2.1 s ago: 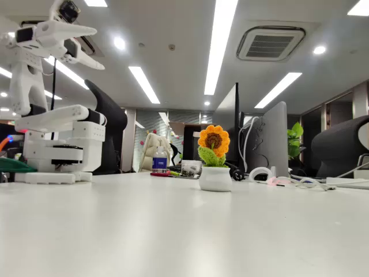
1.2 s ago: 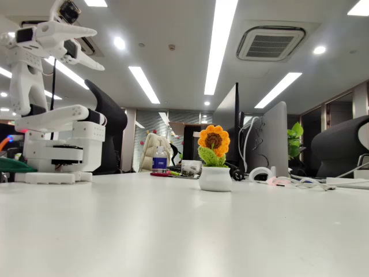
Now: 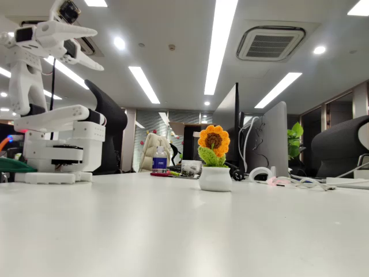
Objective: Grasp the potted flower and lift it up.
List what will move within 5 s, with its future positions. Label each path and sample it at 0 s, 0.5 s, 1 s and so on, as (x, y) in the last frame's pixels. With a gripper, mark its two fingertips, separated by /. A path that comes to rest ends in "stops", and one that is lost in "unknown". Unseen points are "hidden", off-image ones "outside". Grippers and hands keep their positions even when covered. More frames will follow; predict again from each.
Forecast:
gripper: (95, 35)/(115, 55) (99, 36)/(119, 58) (110, 42)/(127, 63) (127, 48)/(141, 68) (152, 49)/(160, 68) (177, 66)/(182, 82) (190, 93)/(194, 105) (203, 110)/(209, 118) (207, 125)/(215, 131) (216, 133)/(221, 137) (216, 141)/(222, 143)

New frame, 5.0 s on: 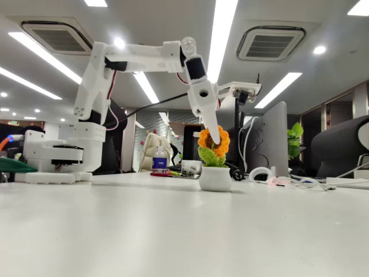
crocheted sunflower in white pot: (214, 159) (214, 159) (214, 159) (214, 159) (214, 159) (211, 157) (199, 134) (175, 88) (147, 66) (125, 50) (114, 45)
gripper: (216, 141)/(222, 143) (217, 147)/(222, 149) (217, 147)/(222, 149) (222, 146)/(226, 147) (219, 150)/(224, 151) (218, 152)/(219, 152) (208, 129)/(208, 129) (177, 76)/(177, 76) (147, 49)/(148, 50) (120, 42)/(120, 42) (107, 36)/(107, 36)

